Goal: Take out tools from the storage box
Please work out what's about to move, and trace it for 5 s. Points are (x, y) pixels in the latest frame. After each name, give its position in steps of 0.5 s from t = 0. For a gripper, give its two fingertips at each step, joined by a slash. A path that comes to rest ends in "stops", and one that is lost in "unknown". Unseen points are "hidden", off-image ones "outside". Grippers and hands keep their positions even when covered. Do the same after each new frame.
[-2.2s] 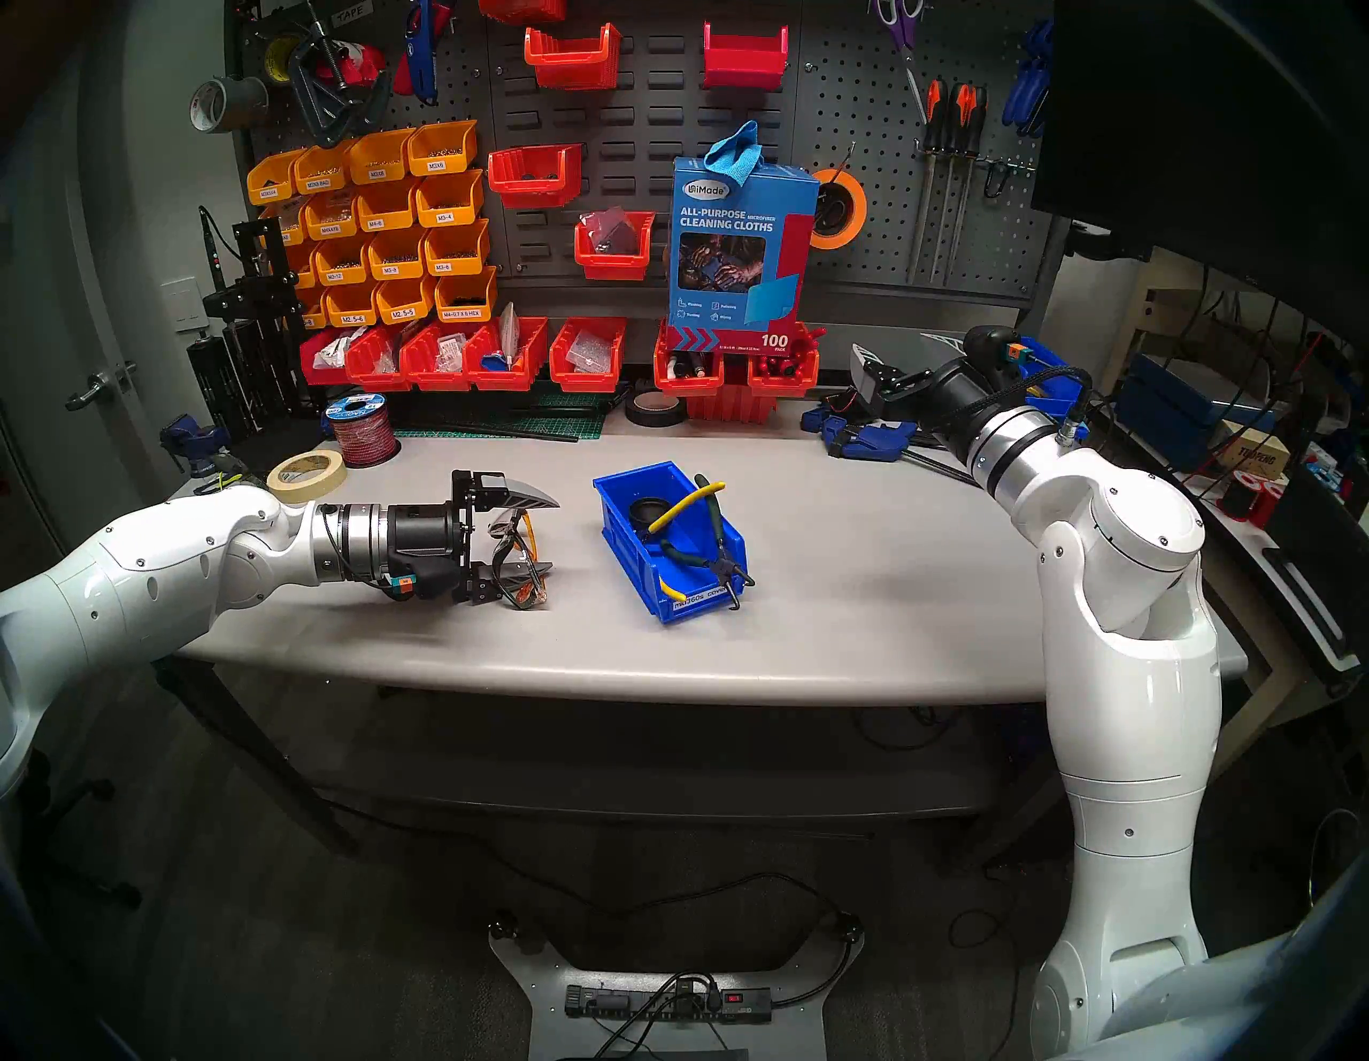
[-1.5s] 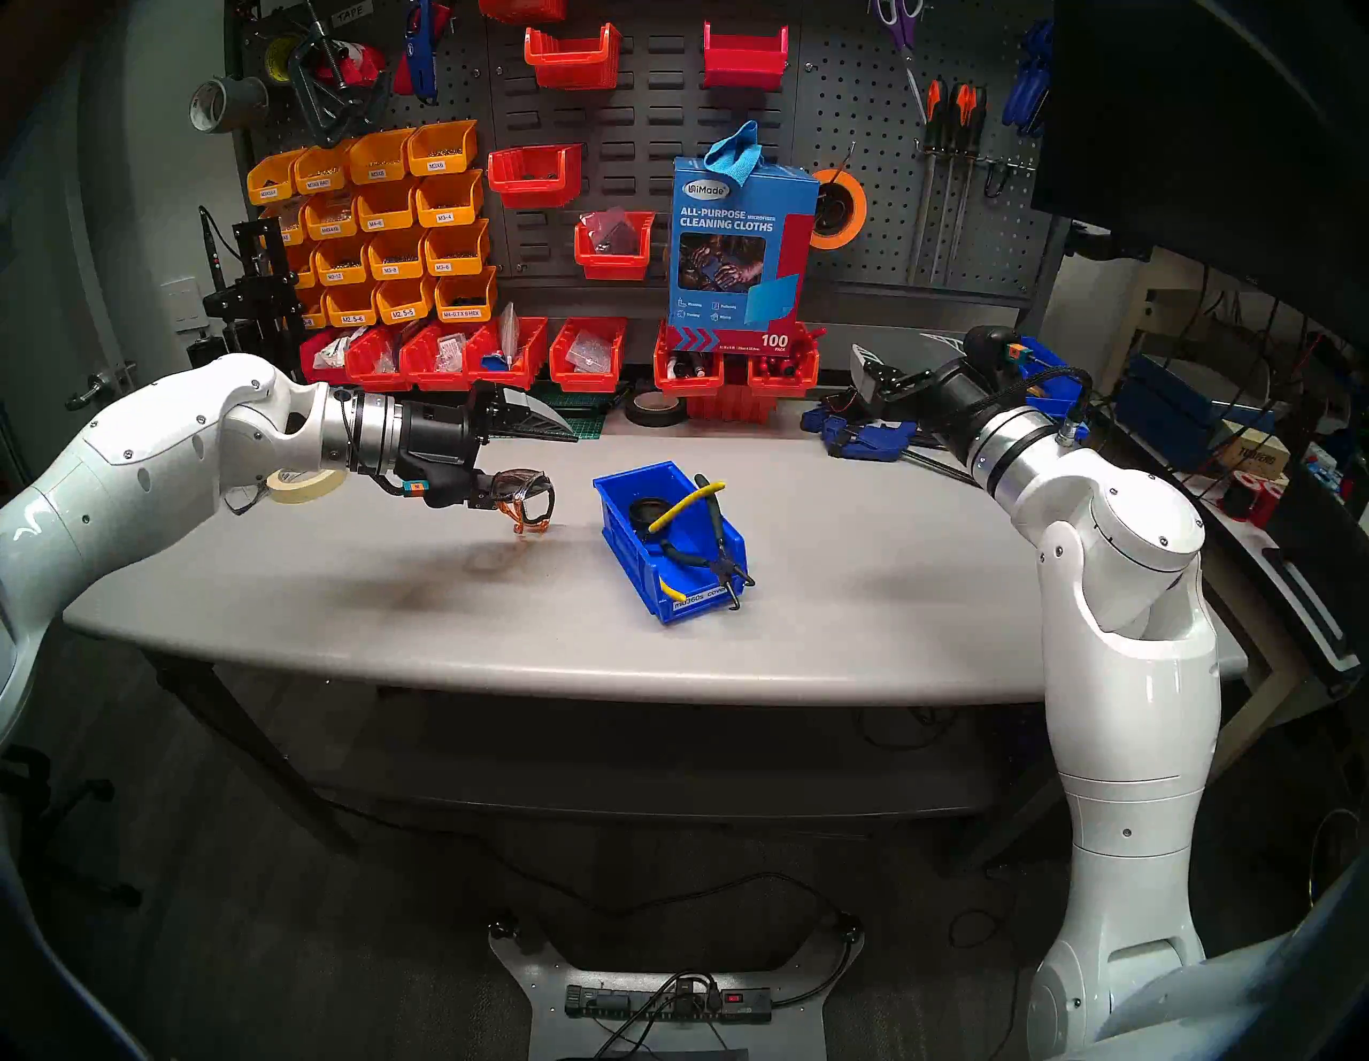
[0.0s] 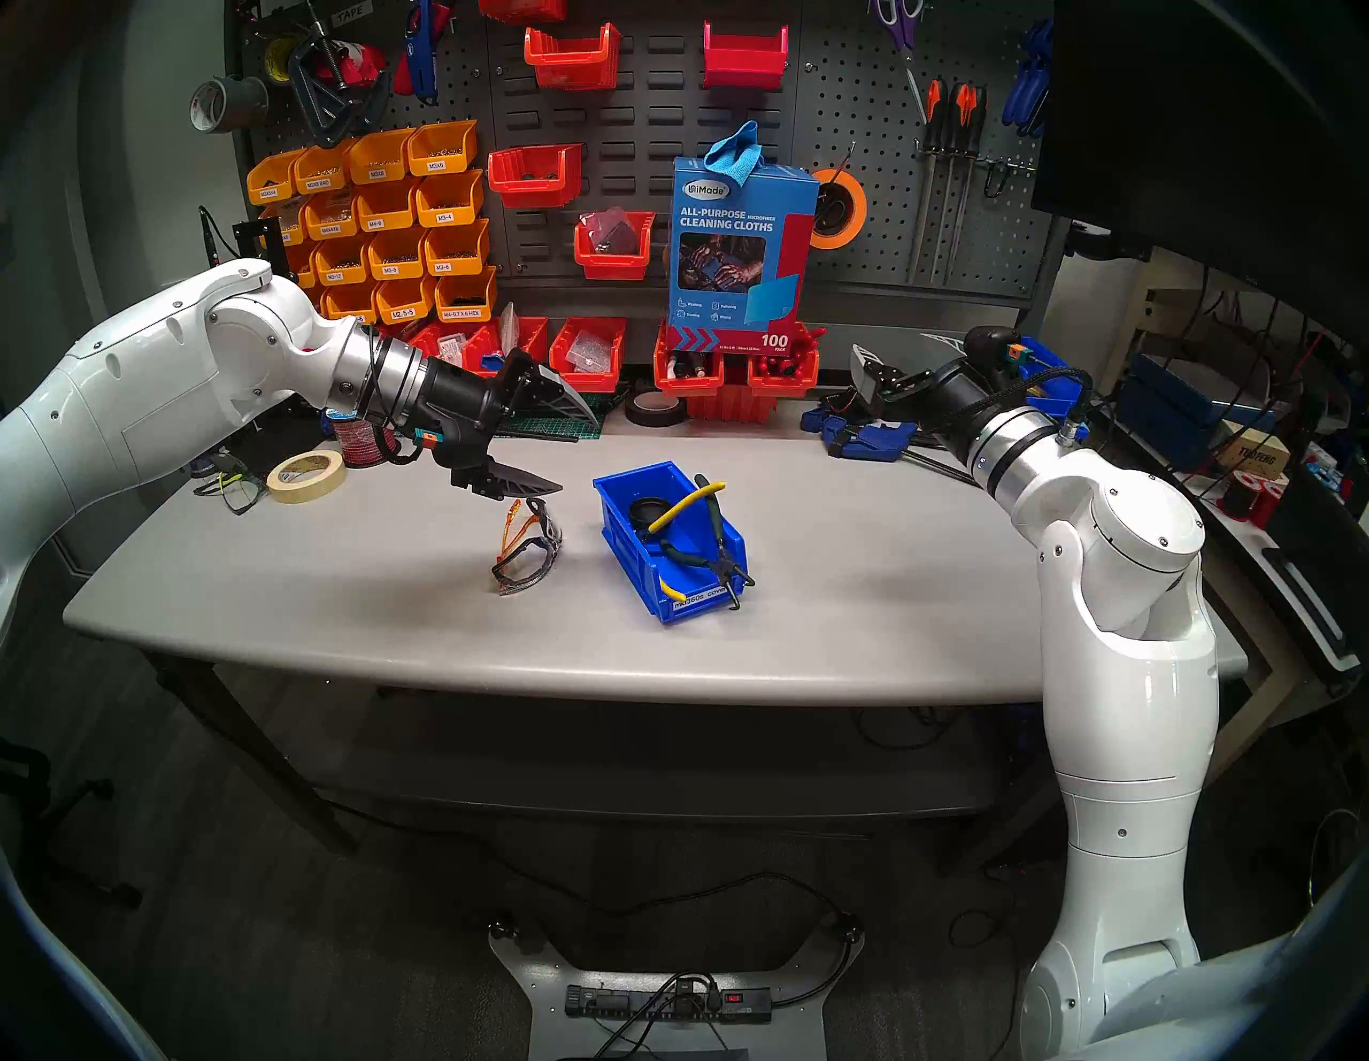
yellow-handled cutters: (674, 537) (674, 537) (674, 537) (674, 537) (674, 537) (686, 530) (699, 530) (707, 498) (693, 421) (615, 371) (538, 389)
robot's left gripper: (561, 413)/(523, 471) (609, 408)/(597, 491) (634, 383)/(654, 460) (633, 435)/(667, 479) (643, 476)/(675, 512) (657, 476)/(690, 513) (681, 492)/(687, 498) (689, 469)/(691, 470) (666, 385)/(667, 386) (598, 307)/(600, 308) (497, 346)/(499, 347)

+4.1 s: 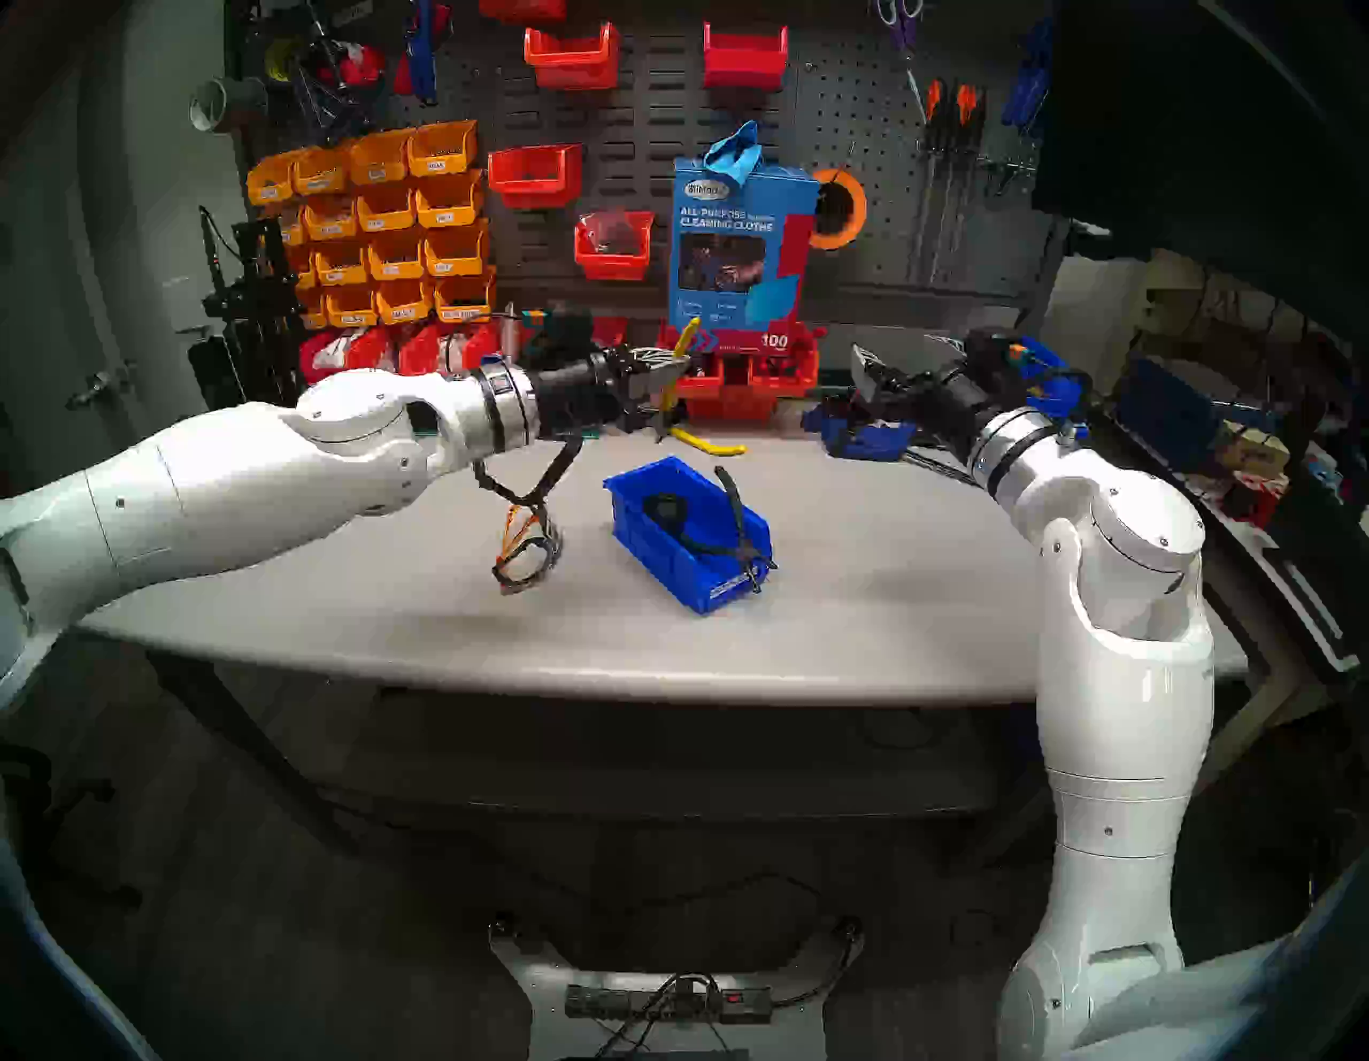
safety glasses with orange arms: (526, 545) (526, 545) (526, 545) (526, 545) (526, 545) (492, 569) (498, 569) (524, 535) (519, 531) (522, 523) (534, 516)
yellow-handled cutters: (689, 404) (597, 363) (526, 411) (468, 486) (456, 516) (477, 537) (492, 550) (507, 539) (505, 539) (508, 540) (516, 541)
robot's left gripper: (657, 367)/(659, 369) (577, 300)/(579, 301) (488, 374)/(490, 375) (431, 452)/(433, 453) (424, 475)/(426, 476) (447, 497)/(449, 499) (443, 495)/(483, 531) (453, 470)/(494, 504) (440, 451)/(482, 486) (465, 468)/(466, 469) (488, 472)/(490, 474)

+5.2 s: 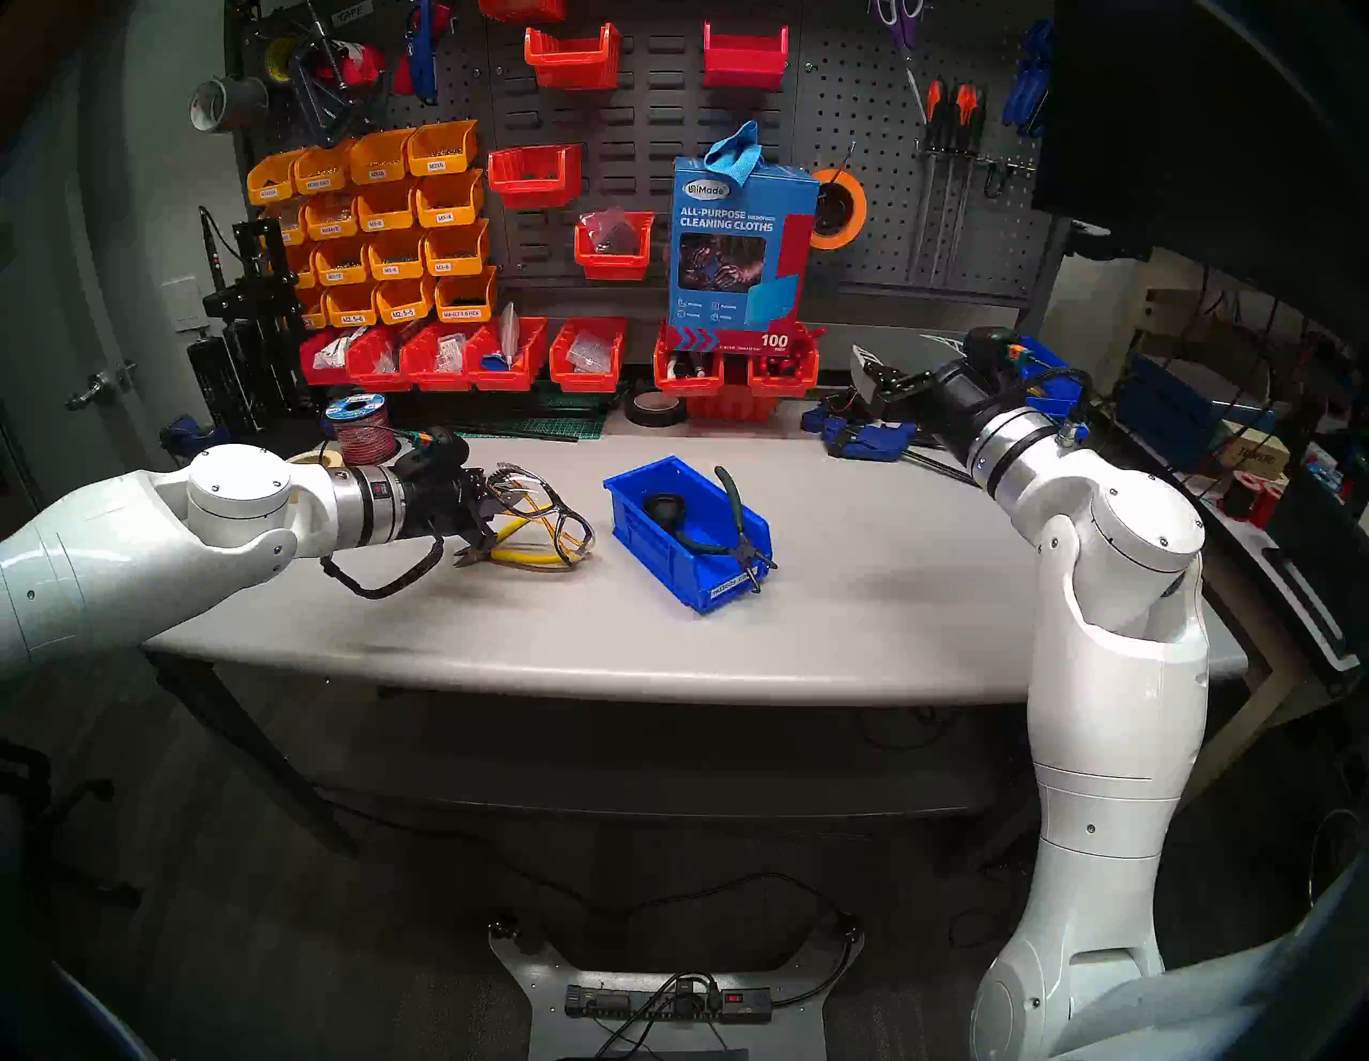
safety glasses with orange arms: (539, 513) (539, 522) (558, 522) (571, 514) stops
yellow-handled cutters: (520, 541) (526, 544) (544, 551) stops
robot's left gripper: (498, 484)/(499, 486) (486, 512)/(487, 513) (475, 499)/(494, 525) (479, 474)/(509, 511) (465, 443)/(495, 480) (444, 403)/(479, 437) (410, 352)/(456, 373) (379, 445)/(430, 453) (326, 476)/(384, 476) (288, 463)/(352, 458) (256, 464)/(324, 454)

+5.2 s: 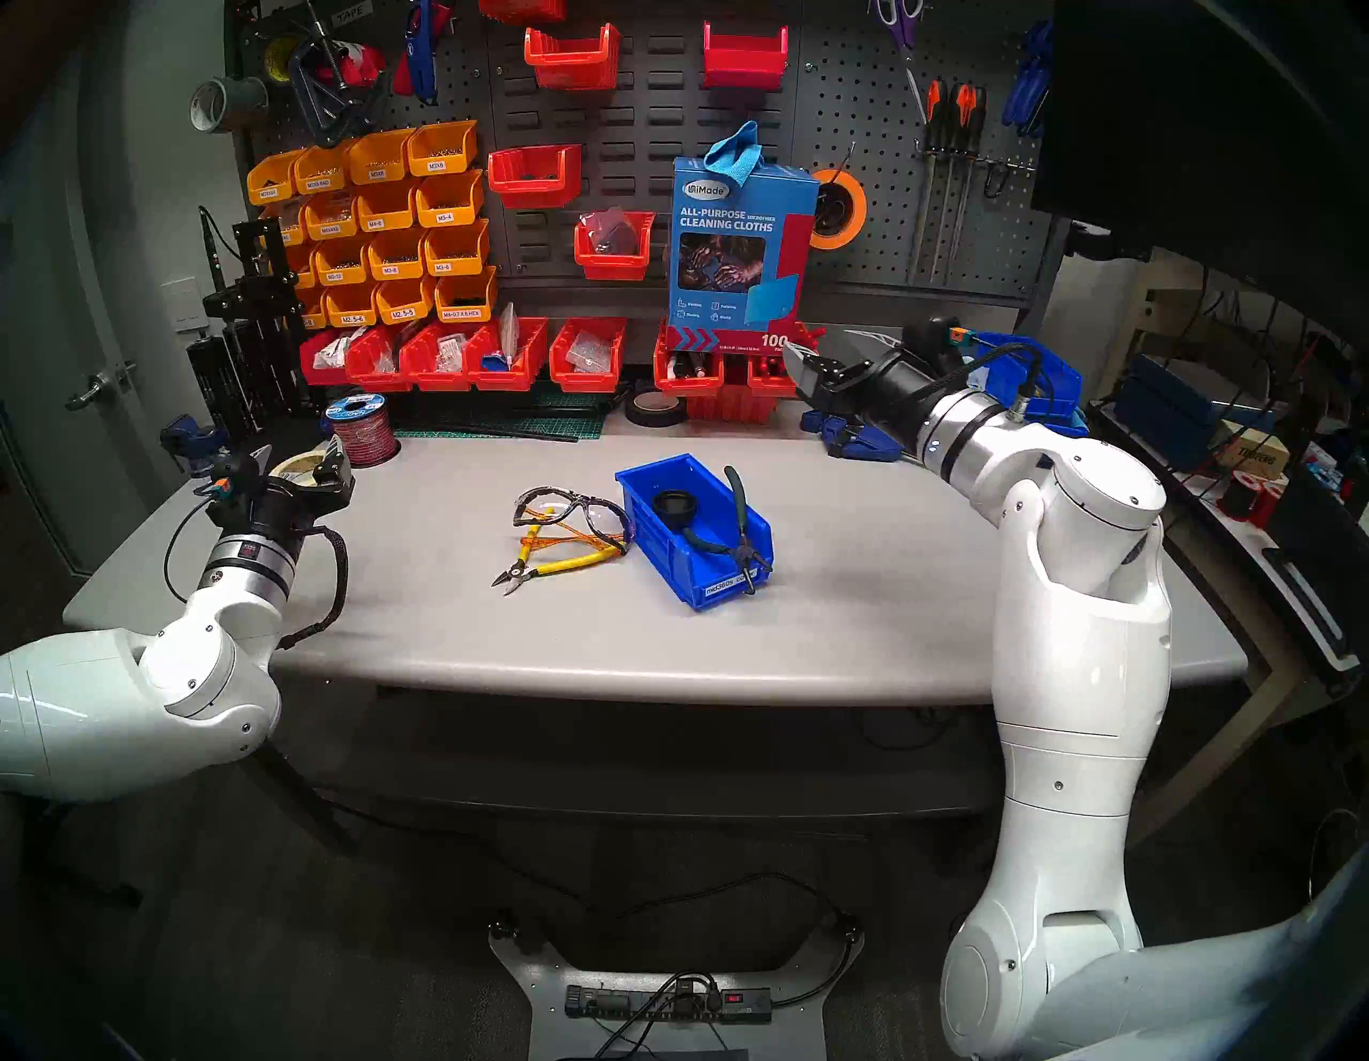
robot's right gripper: (883, 353)/(826, 364) (717, 358)/(658, 371) (751, 382)/(686, 402) (785, 400)/(719, 422) (804, 422)/(739, 444) (803, 442)/(740, 463) (808, 456)/(748, 477) (819, 444)/(758, 463) (813, 440)/(752, 459) (798, 446)/(737, 463) (780, 452)/(755, 460)

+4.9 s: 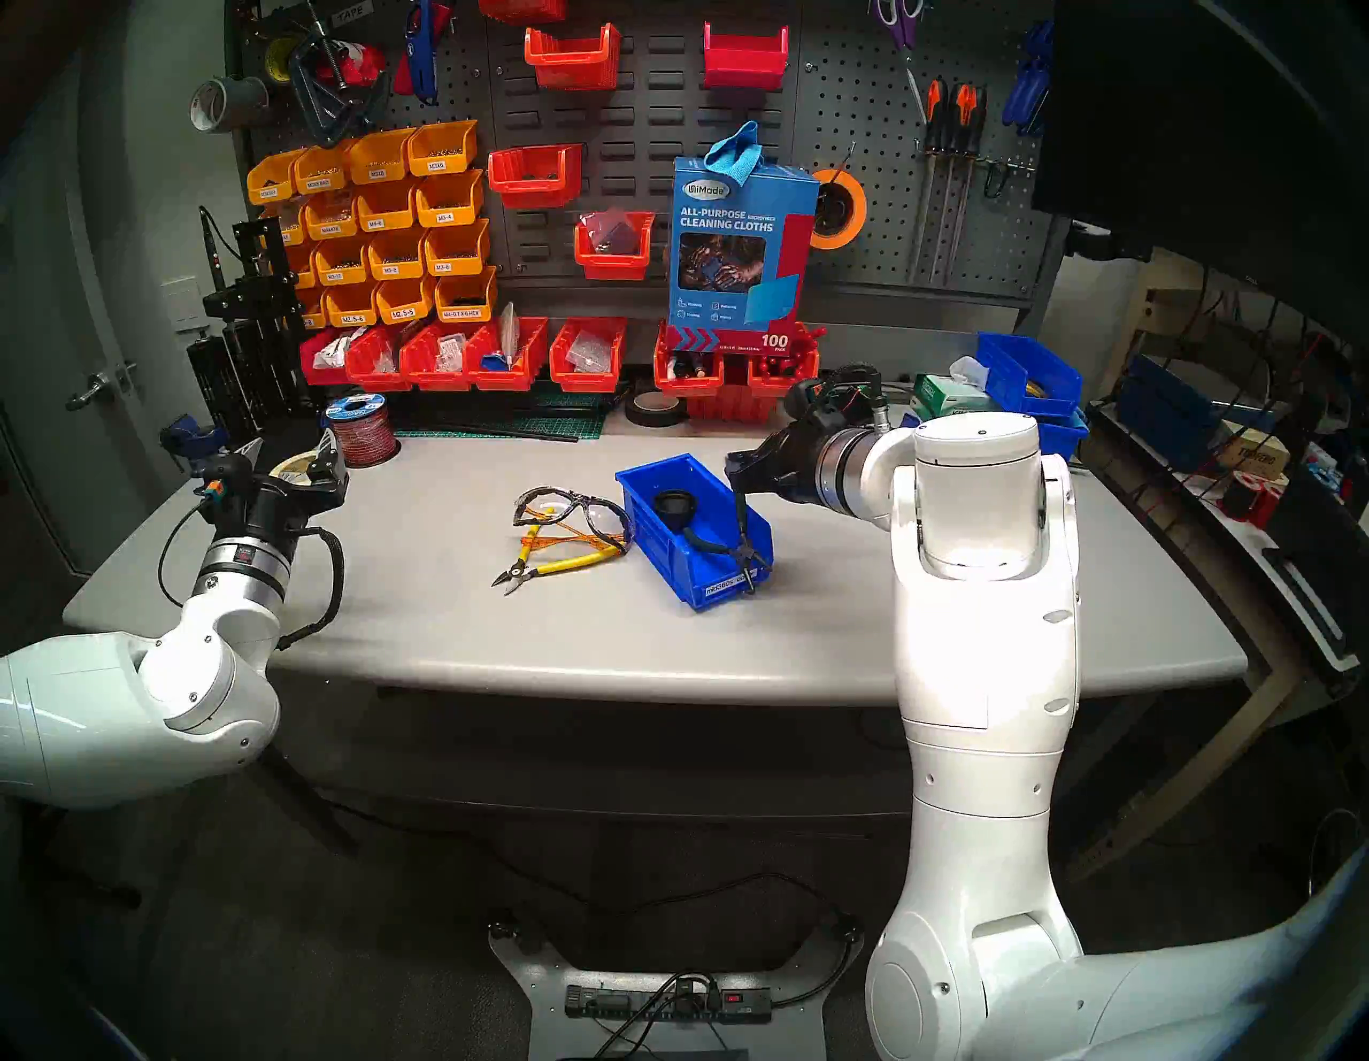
safety glasses with orange arms: (571, 518) (571, 518) (571, 518) (571, 518) (571, 518) (571, 519) (571, 521) (571, 524) (569, 540) (567, 556) (567, 556)
dark-handled pliers: (732, 533) (732, 533) (732, 533) (732, 533) (732, 533) (736, 532) (744, 531) (751, 531) (749, 527) (740, 520) (747, 503)
robot's right gripper: (790, 449)/(744, 463) (795, 447)/(735, 467) (810, 402)/(749, 421) (806, 343)/(746, 360) (777, 395)/(724, 407) (776, 435)/(723, 446) (778, 455)/(722, 470) (788, 482)/(731, 498) (764, 496)/(762, 496) (743, 484)/(742, 484) (745, 464)/(743, 464)

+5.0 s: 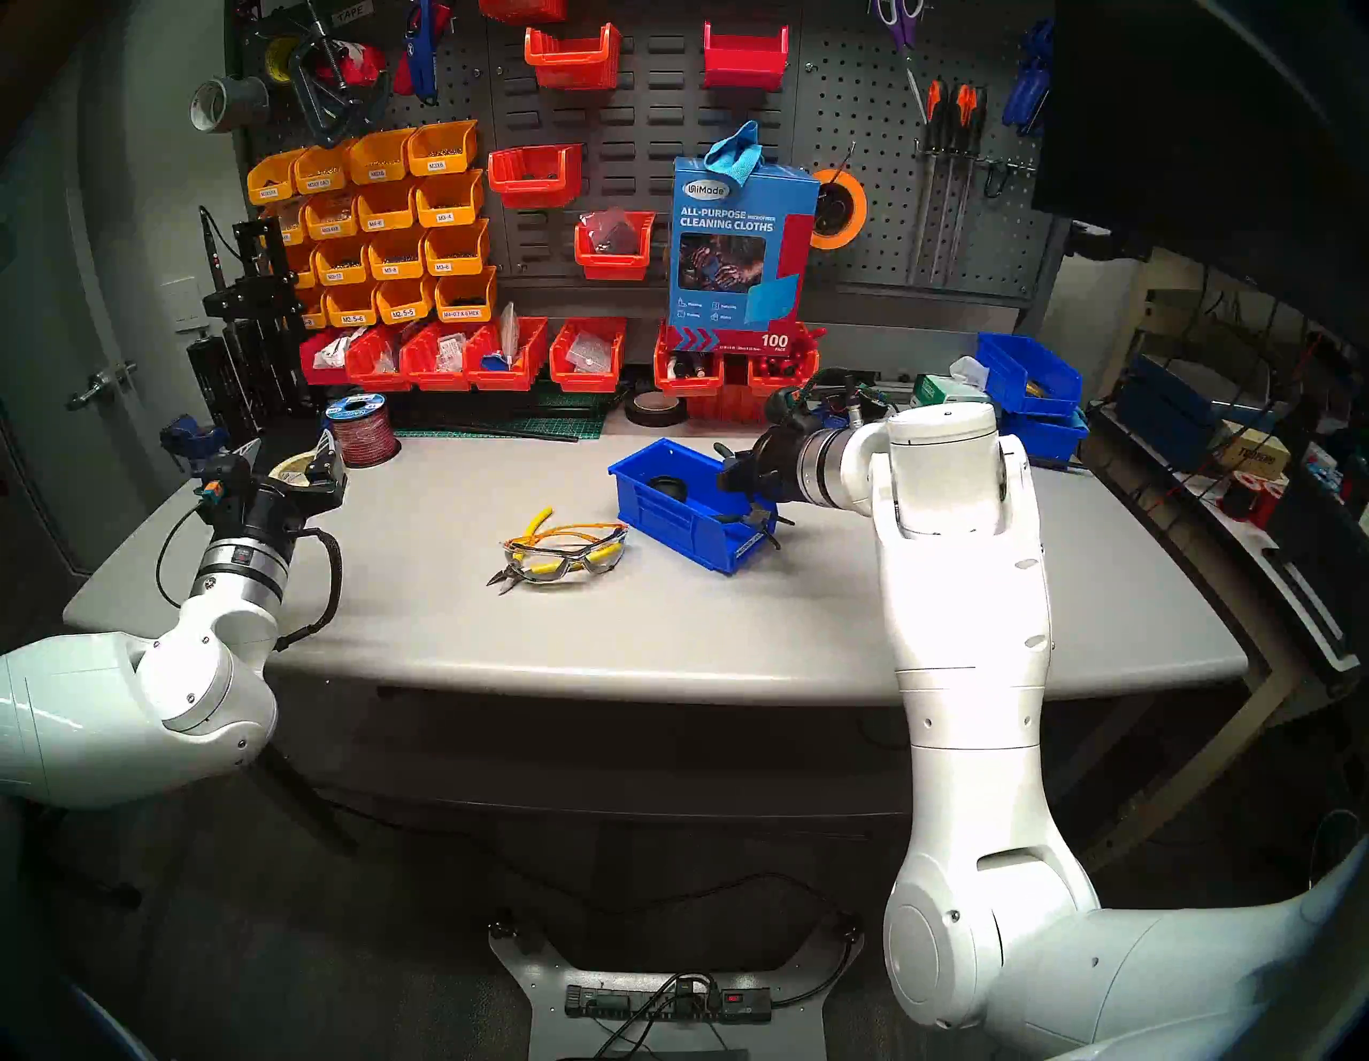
dark-handled pliers: (747, 503) (742, 459) (720, 422) (653, 414) (592, 439) (573, 473) (559, 501) (563, 506) stops
black tape roll: (667, 492) (675, 484) (680, 479) (680, 479) (680, 479) hidden hidden hidden hidden hidden (695, 483)
robot's right gripper: (745, 464)/(743, 464) (772, 420)/(771, 420) (733, 382)/(732, 382) (686, 362)/(684, 363) (590, 396)/(589, 396) (563, 432)/(561, 433) (569, 462)/(567, 462) (577, 466)/(576, 466) (611, 458)/(563, 472) (612, 437)/(563, 451) (650, 370)/(599, 384)

